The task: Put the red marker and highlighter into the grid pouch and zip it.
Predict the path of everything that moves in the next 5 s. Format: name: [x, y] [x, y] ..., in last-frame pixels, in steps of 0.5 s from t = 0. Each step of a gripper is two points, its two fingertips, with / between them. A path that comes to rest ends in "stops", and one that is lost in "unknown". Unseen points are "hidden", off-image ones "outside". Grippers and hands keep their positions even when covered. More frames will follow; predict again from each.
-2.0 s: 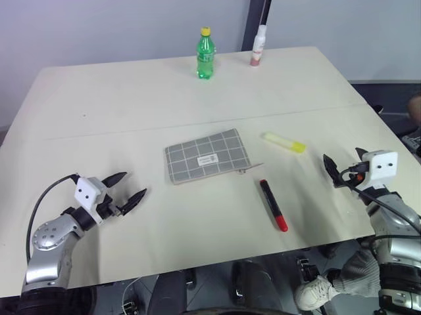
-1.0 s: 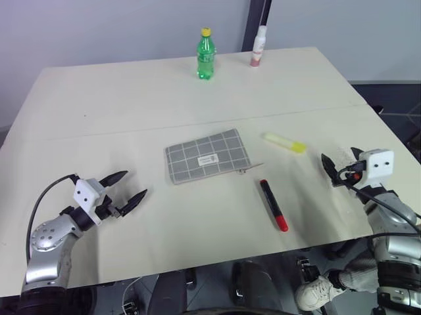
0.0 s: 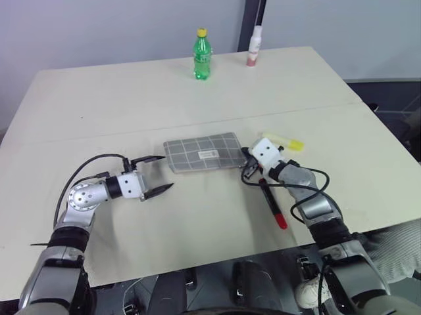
gray grid pouch: [205, 153] [202, 154] [200, 150] [199, 145] [201, 143] [207, 143] [213, 144] [212, 143] stops
yellow highlighter: [284, 142] [284, 142] [284, 142] [284, 142] [284, 142] [284, 142] [284, 142] [284, 142] [284, 142] [283, 139] [252, 147]
left gripper: [166, 157]/[174, 183] [176, 148]/[182, 177] [180, 153]/[183, 171] [181, 155]/[181, 166] [183, 156]/[182, 163] [190, 156]/[188, 163] [197, 156]/[195, 163] stops
right gripper: [241, 149]/[244, 147] [237, 150]/[240, 148] [233, 156]/[241, 149] [228, 164]/[243, 151] [219, 169]/[235, 155] [207, 173]/[220, 158] [195, 176]/[205, 161] [230, 164]/[248, 144] [270, 142]/[291, 128] [280, 146]/[293, 139] [252, 158]/[262, 150]

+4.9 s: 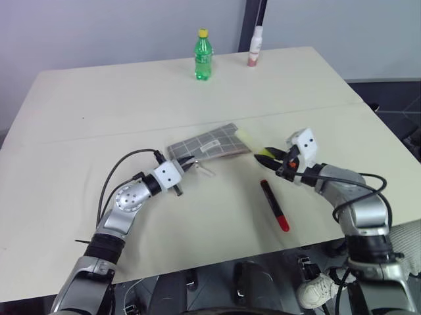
gray grid pouch: [210, 144] [210, 143] [210, 143] [211, 143] [214, 145] [218, 147] [221, 148] [216, 147] [207, 144] [208, 143] [221, 149]
yellow highlighter: [254, 144] [244, 159] [243, 162] [245, 162] [246, 164] [246, 157] [226, 155] hidden hidden hidden hidden
black marker with red cap: [274, 205] [274, 205] [274, 205] [274, 205] [274, 205] [274, 205] [274, 205] [274, 205] [276, 205] [272, 192] [250, 168]
left gripper: [195, 156]/[194, 162] [194, 153]/[194, 159] [195, 153]/[194, 159] [195, 154]/[194, 159] [197, 156]/[196, 162] [201, 159]/[200, 166] [207, 159]/[205, 166] [199, 152]/[197, 159] [190, 153]/[189, 158] [192, 153]/[191, 159] [206, 155]/[204, 162]
right gripper: [254, 155]/[264, 148] [245, 170]/[255, 161] [244, 173]/[253, 163] [247, 173]/[255, 163] [247, 172]/[255, 162] [246, 163]/[254, 153] [229, 163]/[237, 153] [232, 172]/[244, 147] [255, 203]/[273, 181] [260, 191]/[269, 183] [245, 169]/[249, 163]

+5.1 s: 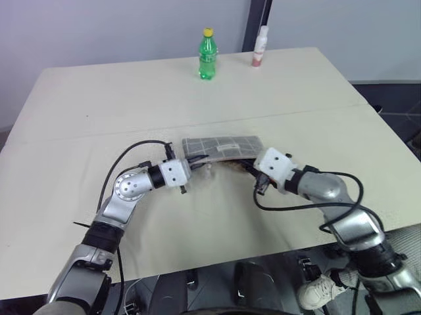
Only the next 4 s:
gray grid pouch: [224, 151] [231, 152] [232, 159] [236, 157] [243, 157] [245, 157] [236, 153] [232, 152] [229, 157]
left gripper: [209, 156]/[207, 163] [217, 154]/[215, 161] [216, 158]/[214, 165] [219, 164]/[216, 171] [226, 164]/[222, 171] [226, 162]/[222, 170] [220, 159]/[216, 168] [207, 155]/[208, 165] [185, 146]/[201, 169]
right gripper: [241, 165]/[245, 159] [224, 160]/[229, 151] [228, 179]/[237, 150] [232, 205]/[243, 177] [212, 189]/[227, 172] [214, 175]/[221, 170] [250, 170]/[254, 167] [276, 175]/[282, 169] [271, 196]/[287, 176]

